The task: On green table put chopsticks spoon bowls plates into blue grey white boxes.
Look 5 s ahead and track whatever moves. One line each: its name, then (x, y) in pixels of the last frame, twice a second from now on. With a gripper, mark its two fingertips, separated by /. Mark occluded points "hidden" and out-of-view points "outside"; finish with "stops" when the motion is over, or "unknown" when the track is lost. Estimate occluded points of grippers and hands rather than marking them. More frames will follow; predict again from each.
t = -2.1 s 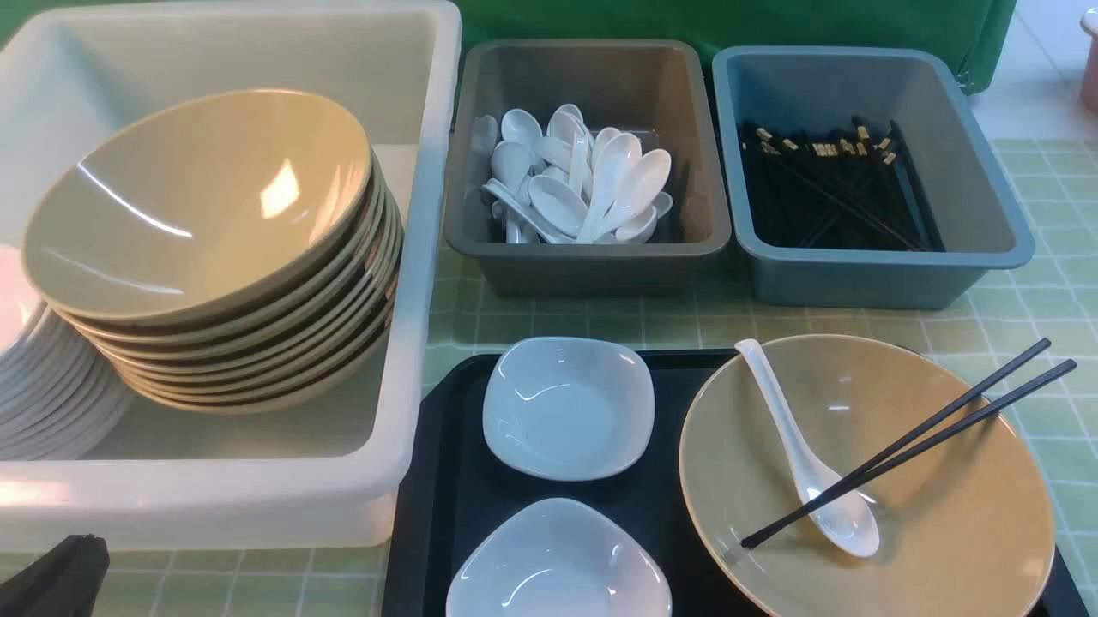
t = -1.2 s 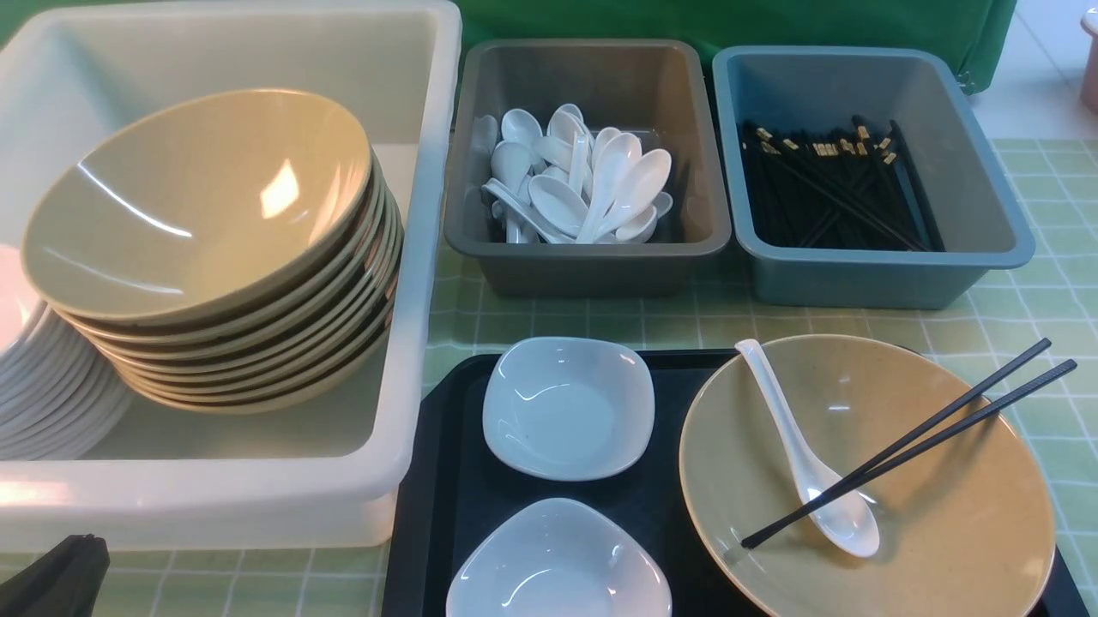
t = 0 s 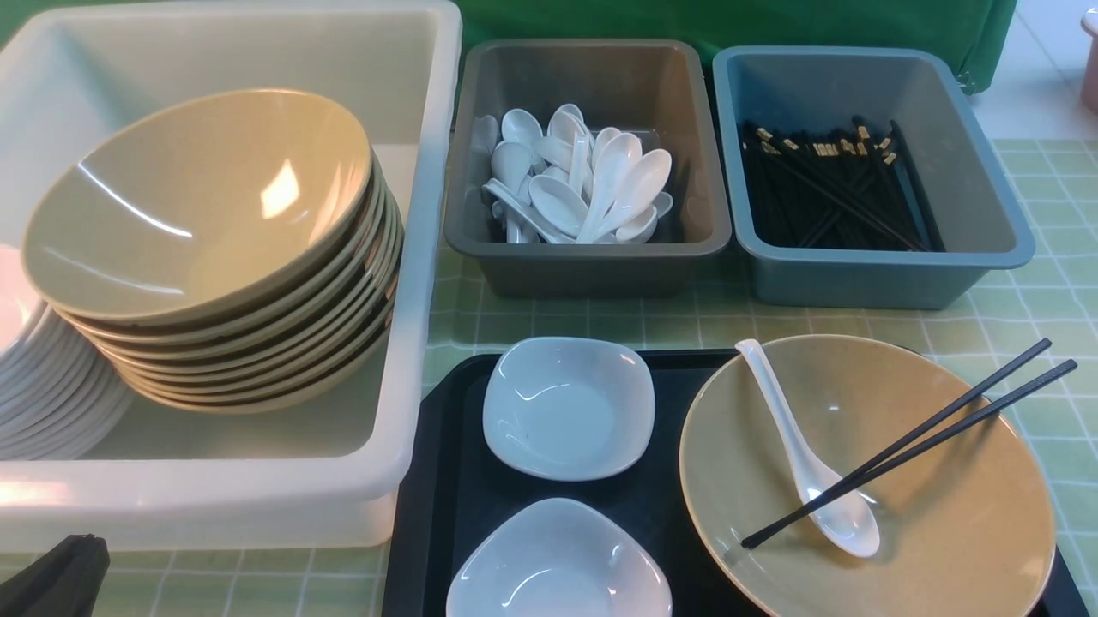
black chopsticks: (906, 447) (906, 447) (906, 447) (906, 447) (906, 447) (906, 447) (906, 447) (906, 447) (906, 446) (920, 430) (948, 329)
robot's left gripper: (100, 553)/(100, 553) (75, 521)/(75, 521) outside outside outside (183, 279)/(183, 279) (394, 409)/(394, 409) (397, 408)/(397, 408) (397, 404)/(397, 404) (397, 404)/(397, 404) (397, 392)/(397, 392)
robot's right gripper: outside outside outside outside outside (973, 358)/(1004, 337) (926, 405)/(910, 349) (926, 436)/(893, 378) (901, 459)/(879, 422) (900, 438)/(896, 432) (910, 347)/(908, 341)

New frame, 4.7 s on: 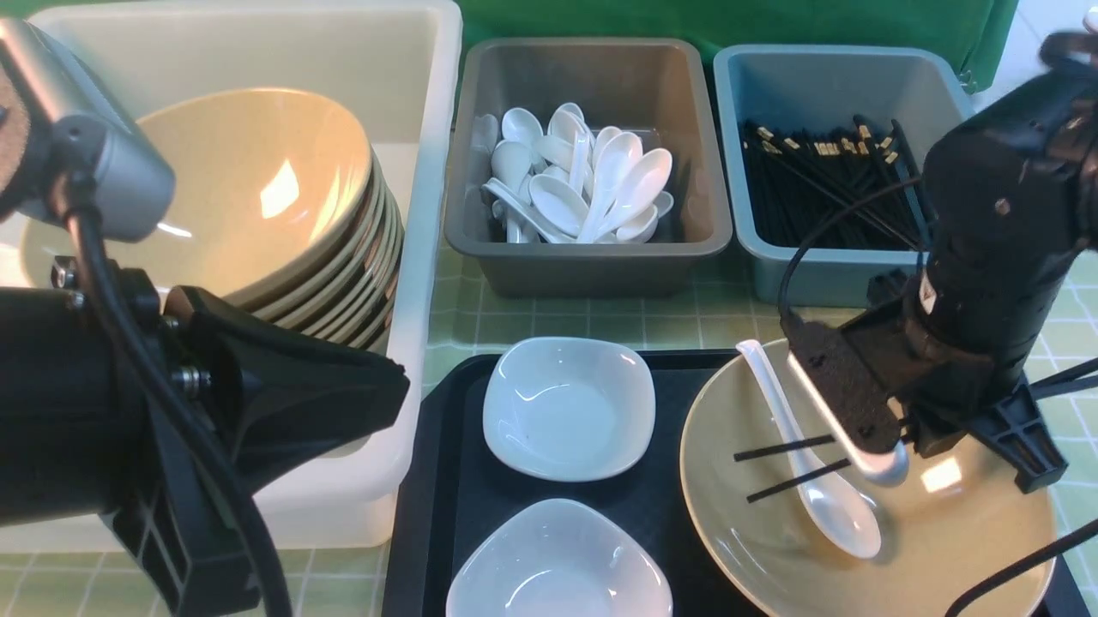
black chopsticks: (926, 425) (959, 281) (925, 179) (864, 126) (832, 178) stops
white soup spoon: (813, 463) (813, 463) (813, 463) (813, 463) (811, 462) (803, 460) (794, 457) (758, 308) (662, 145) (614, 146) (614, 175)
robot's left gripper: (397, 402)/(397, 402) (406, 375)/(406, 375) (423, 305)/(423, 305) (428, 303)/(428, 303) (431, 321)/(431, 321) (380, 310)/(380, 310) (282, 365)/(282, 365) (268, 329)/(268, 329) (267, 272)/(267, 272) (278, 301)/(278, 301) (371, 355)/(409, 376)
robot's right gripper: (913, 427)/(910, 421) (891, 288)/(889, 282) (899, 115)/(903, 111) (873, 116)/(890, 110) (863, 113)/(925, 94) (806, 372)/(851, 324) (770, 440)/(810, 401) (775, 324)/(779, 321) (645, 90)/(650, 89) (621, 94)/(655, 90) outside

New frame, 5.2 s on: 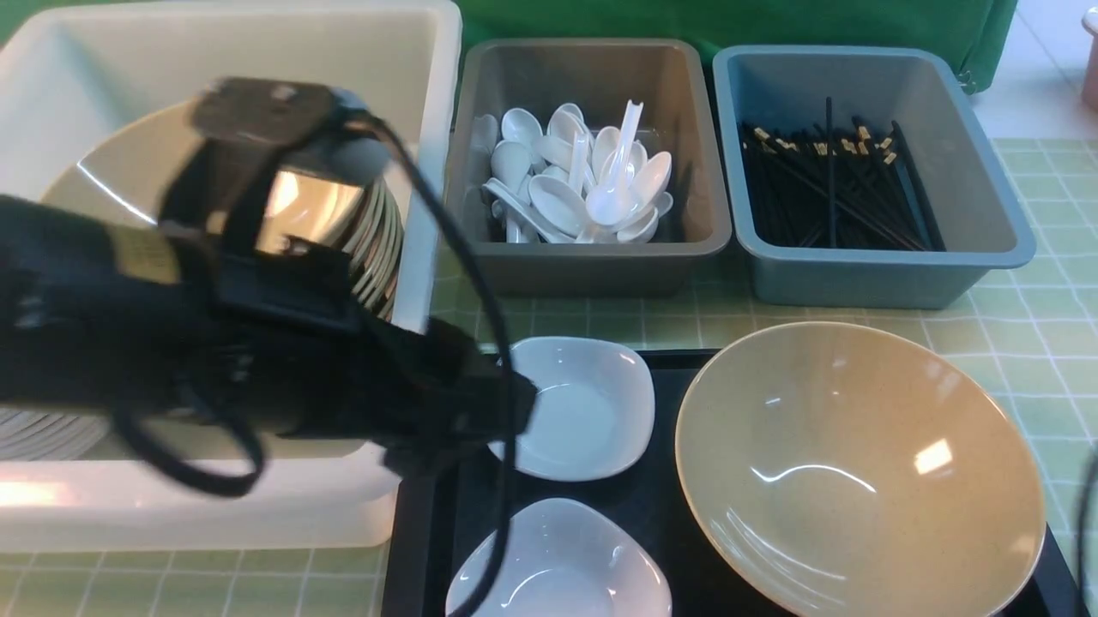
large tan bowl: (860, 473) (860, 473) (860, 473) (836, 446) (608, 260) (254, 98) (163, 183) (171, 189) stops
robot's left gripper: (441, 371)/(521, 417) (599, 360)/(683, 404) (686, 389)/(764, 425) (731, 435)/(735, 436) (577, 167)/(579, 167) outside (51, 222)/(54, 220) (58, 277)/(133, 232) outside (493, 231)/(579, 252) (534, 341)/(610, 363)
robot's right gripper: outside (1043, 326)/(1046, 322) outside outside (1065, 341)/(1067, 333) (913, 277)/(914, 267) (892, 246)/(893, 235) (892, 243)/(894, 230) (891, 270)/(892, 253) (891, 293)/(892, 272) (902, 341)/(901, 315)

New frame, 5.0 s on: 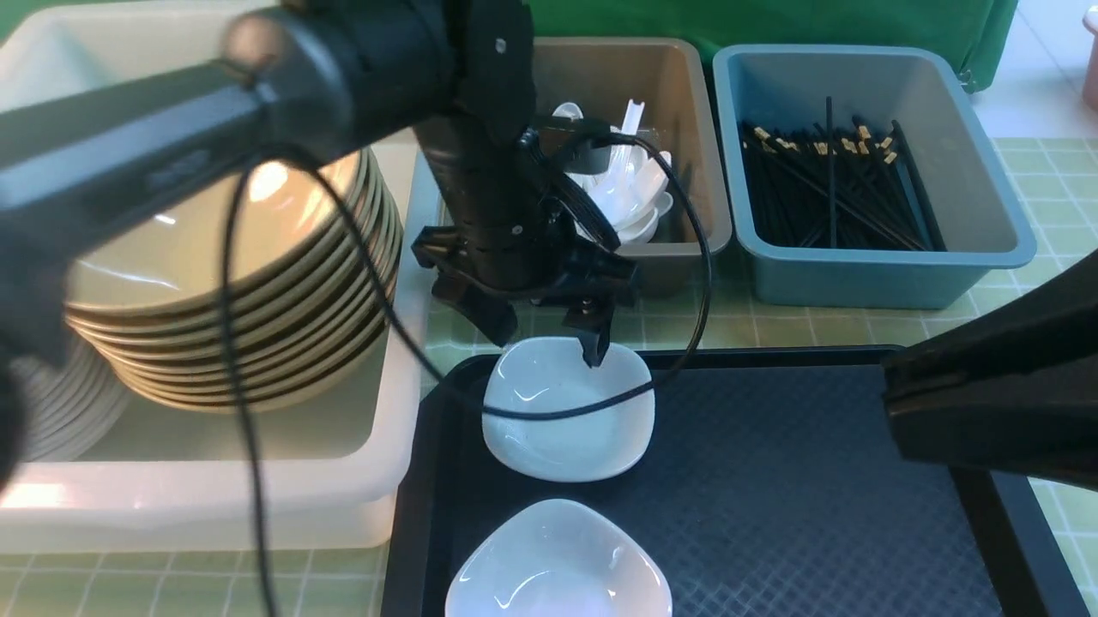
small white dish: (568, 408) (568, 408) (601, 424) (656, 438) (653, 395) (521, 310) (330, 217) (138, 125) hidden (0, 308) (0, 308)
robot's left gripper: (534, 341)/(610, 363) (522, 341)/(592, 367) (522, 380)/(580, 403) (598, 409)/(605, 411) (628, 375)/(631, 375) (585, 263)/(588, 263) (499, 141)/(501, 141) (92, 95)/(94, 93) outside outside outside
robot's right gripper: (902, 341)/(901, 315) (904, 346)/(903, 317) (904, 348)/(903, 315) (904, 349)/(903, 314) (905, 358)/(903, 318) (905, 359)/(903, 317) (900, 314)/(901, 272) (893, 269)/(896, 228) (817, 312)/(818, 269) (702, 375)/(705, 329) (696, 341)/(702, 293)

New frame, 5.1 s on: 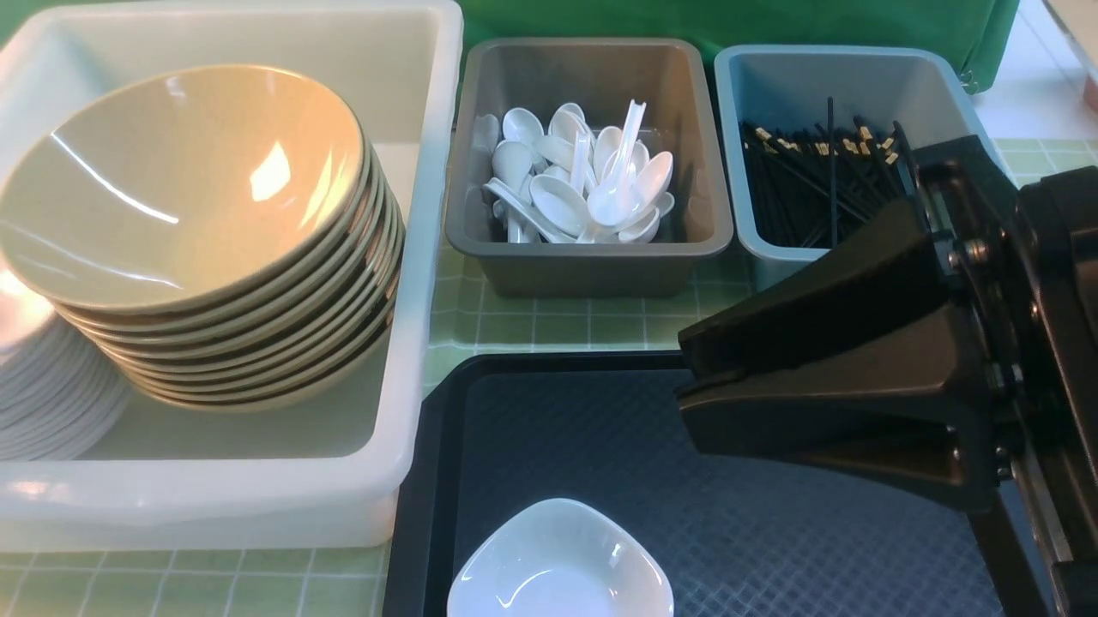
small white dish: (559, 581) (559, 581) (559, 581) (559, 581) (559, 581) (559, 581) hidden hidden hidden (0, 302) (0, 302)
robot's left gripper: outside outside outside (408, 356)/(474, 409) (535, 456)/(576, 518) (551, 553)/(581, 592) (582, 492)/(583, 493) (310, 84)/(312, 84) outside outside outside
robot's right gripper: (696, 337)/(702, 290) (695, 319)/(703, 271) (815, 233)/(837, 197) (996, 198)/(1017, 152) (1004, 302)/(1017, 248) (1005, 304)/(1017, 250) (1005, 305)/(1017, 249) (1004, 280)/(1018, 224) (1002, 262)/(1016, 206) stops

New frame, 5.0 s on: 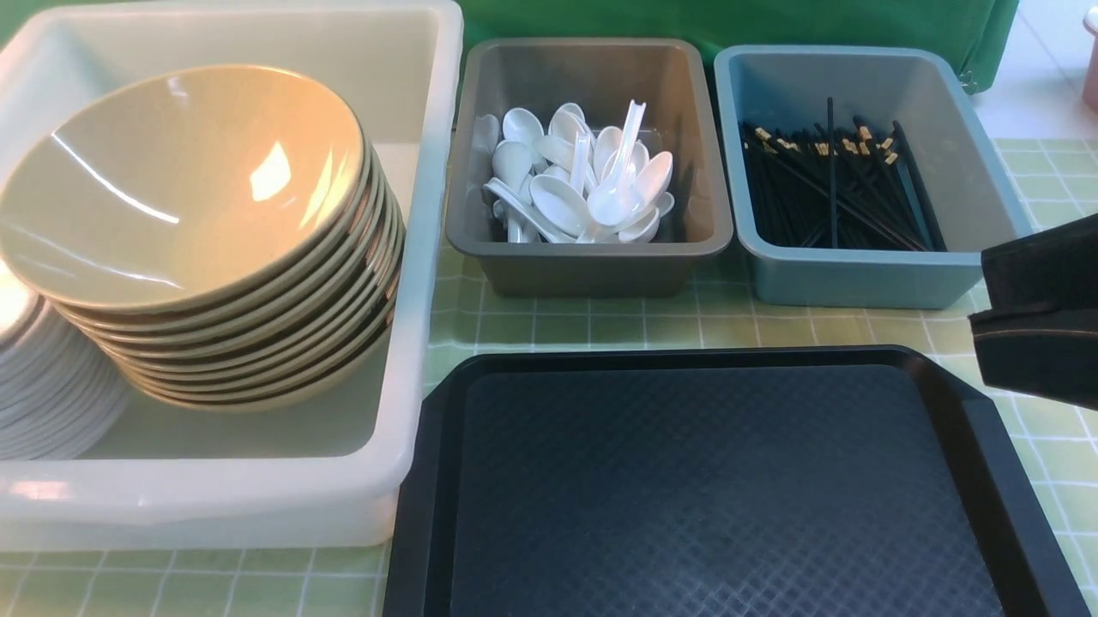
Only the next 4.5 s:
robot's left gripper: outside outside (149, 240)/(221, 246) (226, 558)/(226, 558) outside outside (55, 614)/(55, 614) (110, 521)/(110, 521) (102, 555)/(102, 555) (106, 555)/(106, 555)
robot's right gripper: (1000, 261)/(1015, 204) (994, 206)/(1008, 153) (1034, 132)/(1065, 100) outside outside outside stops

